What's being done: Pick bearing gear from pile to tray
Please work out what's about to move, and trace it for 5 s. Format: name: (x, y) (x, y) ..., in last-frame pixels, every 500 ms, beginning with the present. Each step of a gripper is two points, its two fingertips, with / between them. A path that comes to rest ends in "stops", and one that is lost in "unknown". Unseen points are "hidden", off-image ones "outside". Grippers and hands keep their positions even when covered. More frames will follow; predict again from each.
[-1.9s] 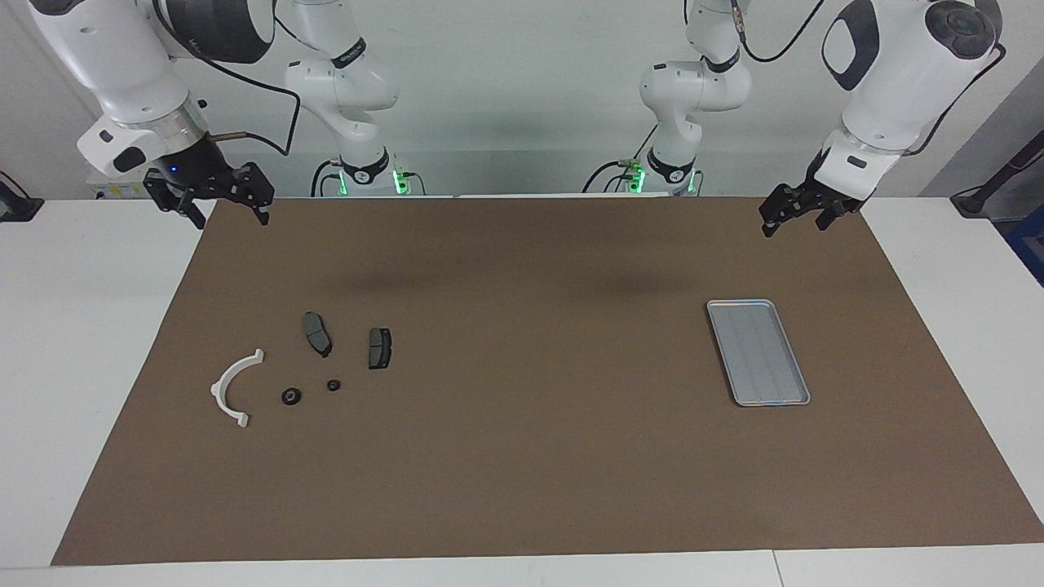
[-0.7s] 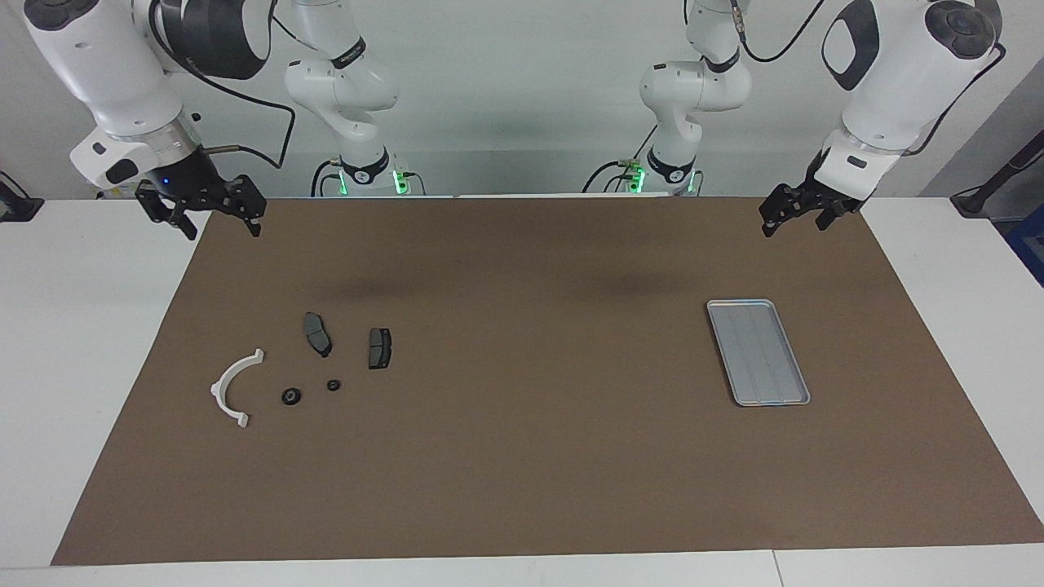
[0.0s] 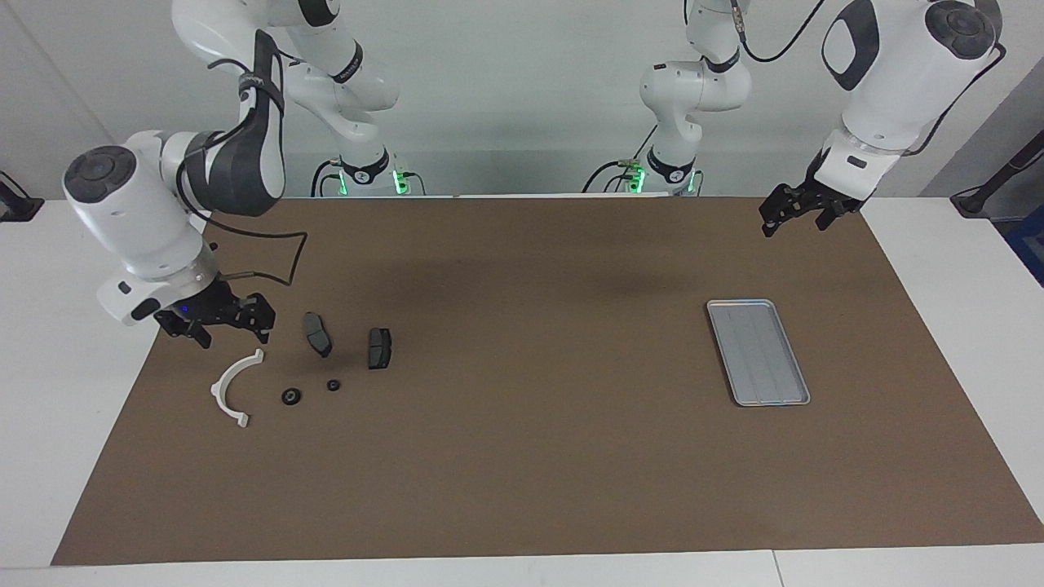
larger black bearing gear: (292, 396) (292, 396) (292, 396) (292, 396) (292, 396) (292, 396) (292, 396) (286, 397) (317, 376) (428, 332) (525, 309)
robot's right gripper: (208, 342)/(263, 338) (228, 391)/(278, 386) (249, 402)/(297, 397) (261, 401)/(306, 396) (265, 398)/(310, 393) (268, 396)/(312, 391) (276, 397)/(310, 394) (280, 400)/(298, 398) (321, 364)/(342, 365) (478, 312)/(495, 316) (524, 309)/(540, 313)

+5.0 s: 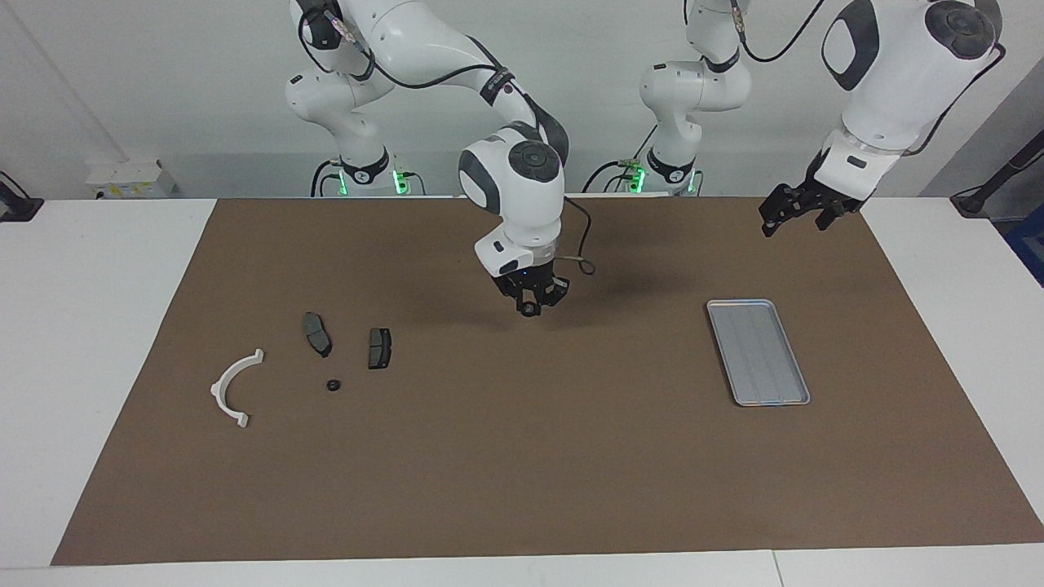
larger black bearing gear: (528, 308) (533, 325) (530, 328) (525, 329) (525, 329) (525, 329) (525, 329) (525, 329) hidden hidden hidden
robot's left gripper: (770, 232)/(820, 225) (770, 232)/(820, 225) (770, 232)/(820, 225) (770, 232)/(819, 225) (752, 245)/(797, 231) (672, 279)/(710, 258) (594, 319)/(629, 296) (534, 353)/(567, 327) (514, 348)/(548, 325) (509, 348)/(543, 326) (506, 344)/(536, 326)
robot's right gripper: (525, 310)/(541, 314) (525, 327)/(541, 330) (520, 329)/(535, 333) (489, 325)/(522, 335) (369, 341)/(411, 342) (318, 369)/(361, 359) (303, 387)/(344, 376) (302, 387)/(341, 377) (307, 390)/(346, 380) (314, 391)/(352, 380) (322, 391)/(349, 384)

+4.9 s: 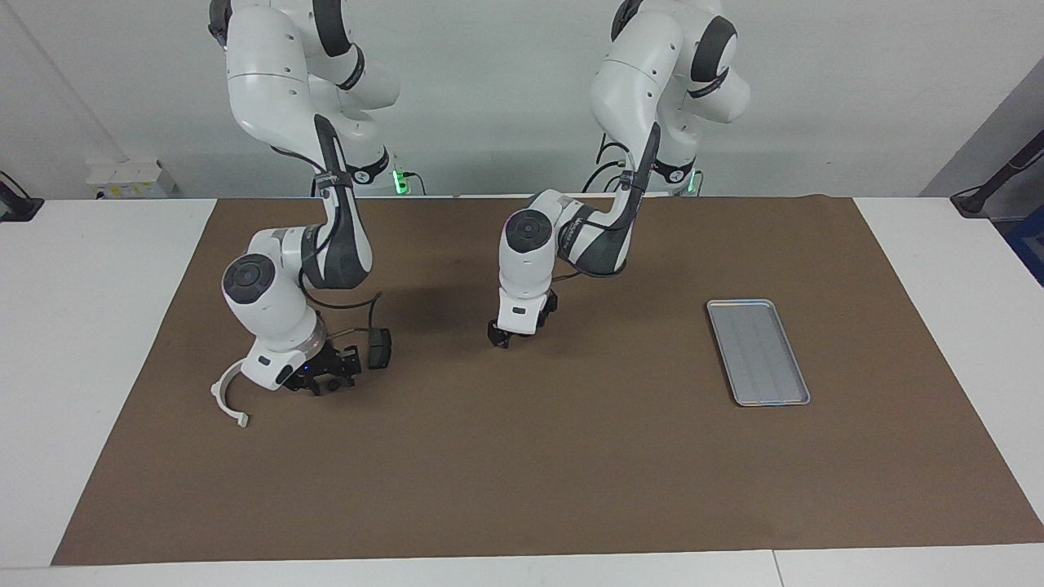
larger black bearing gear: hidden hidden hidden (625, 314) (701, 312) (726, 318) stops
smaller black bearing gear: (333, 385) (339, 378) (345, 372) (358, 362) (481, 315) (532, 306) (533, 317) stops
robot's left gripper: (505, 345)/(538, 324) (513, 340)/(527, 332) (538, 341)/(551, 333) (624, 317)/(638, 311) (716, 311)/(730, 308) (728, 321)/(742, 319) (725, 323)/(739, 321) (722, 322)/(737, 320) (717, 322)/(752, 317) (679, 324)/(717, 313) (598, 321)/(634, 303)
robot's right gripper: (318, 391)/(351, 383) (334, 390)/(346, 387) (321, 388)/(333, 385) (353, 366)/(366, 364) (489, 310)/(502, 312) (530, 308)/(541, 310) (529, 320)/(540, 322) (528, 327)/(539, 329) (514, 325)/(548, 330) (417, 333)/(469, 336) (262, 316)/(321, 308)

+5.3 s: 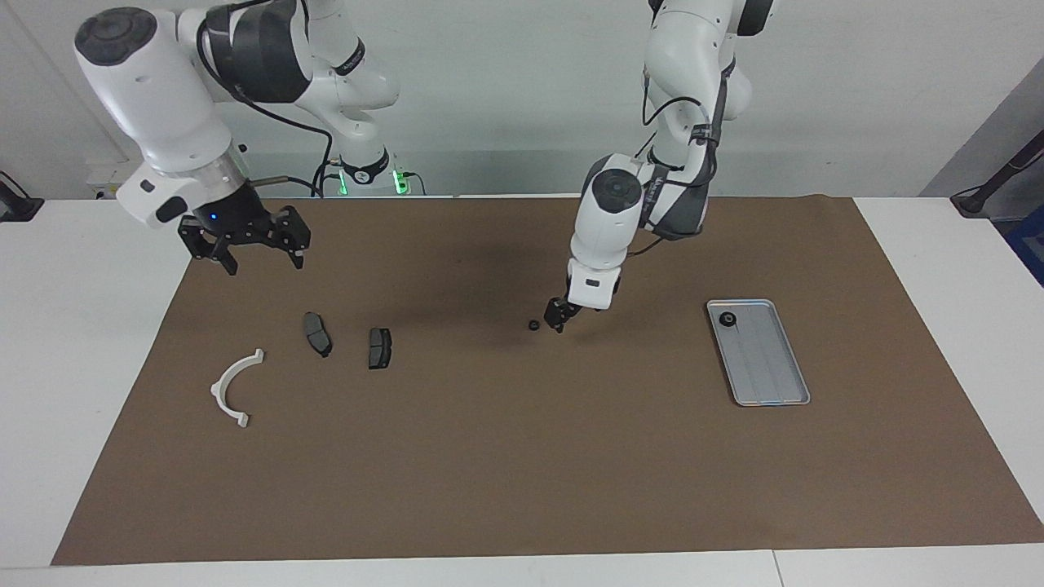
smaller black bearing gear: (533, 324) (533, 324) (533, 324) (533, 324) (533, 324) (551, 325) (646, 326) (727, 332) (755, 340) (764, 341) (765, 343)
robot's left gripper: (546, 333)/(581, 312) (521, 338)/(557, 318) (519, 331)/(549, 315) (522, 331)/(548, 318) (529, 328)/(538, 323) (552, 325)/(561, 320) (660, 326)/(669, 321) (748, 342)/(758, 339) (754, 344)/(763, 341) (761, 343)/(771, 340) (767, 346)/(777, 343)

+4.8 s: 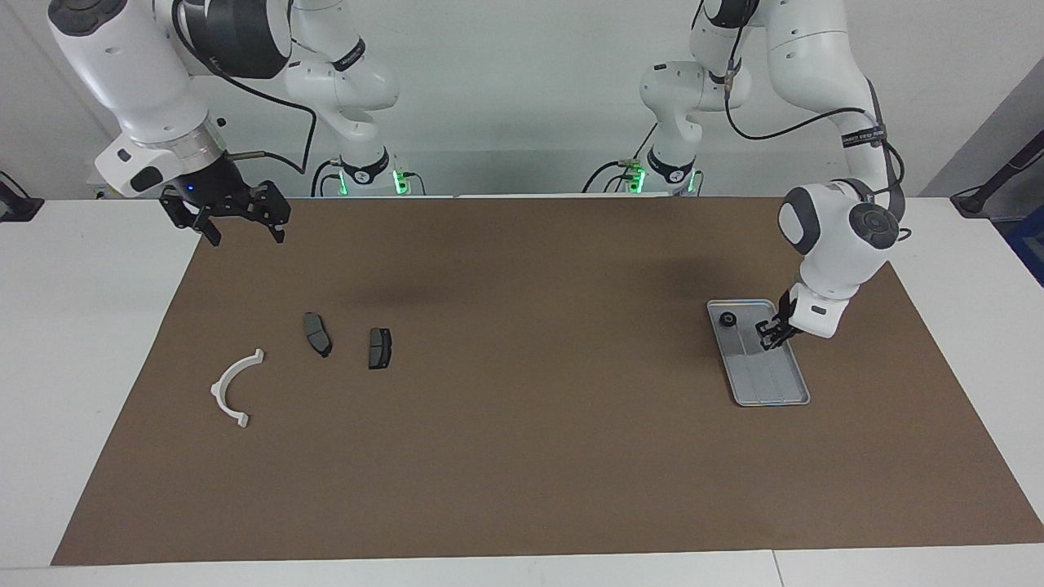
robot's left gripper: (767, 346)/(777, 343) (765, 347)/(774, 343) (765, 347)/(775, 343) (762, 346)/(772, 342) (755, 348)/(778, 339) (773, 331)/(810, 315) (784, 269)/(823, 254) (785, 234)/(825, 220) (785, 247)/(825, 233) (793, 262)/(834, 248) (791, 262)/(832, 248)

